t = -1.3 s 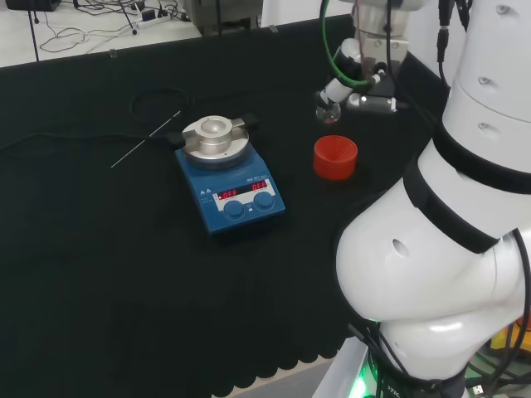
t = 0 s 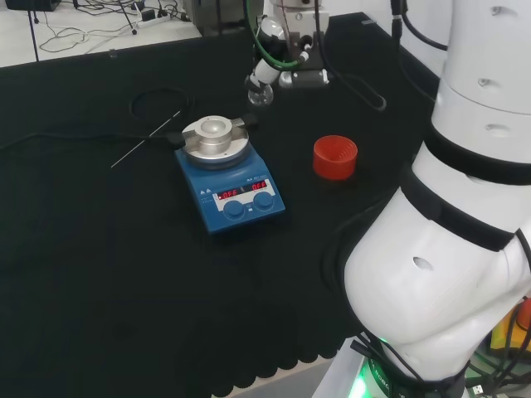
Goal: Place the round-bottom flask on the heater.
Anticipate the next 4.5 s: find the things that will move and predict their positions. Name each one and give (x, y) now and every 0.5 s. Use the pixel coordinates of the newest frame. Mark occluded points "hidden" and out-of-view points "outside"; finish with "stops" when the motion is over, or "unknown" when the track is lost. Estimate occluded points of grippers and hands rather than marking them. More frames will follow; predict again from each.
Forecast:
clear glass round-bottom flask: (261, 89) (228, 90) (225, 96) (221, 102) (219, 110) (217, 117) stops
robot's hand: (257, 79) (223, 79) (219, 85) (214, 92) (212, 98) (210, 102) (208, 105) (206, 105) (205, 99) (206, 85)

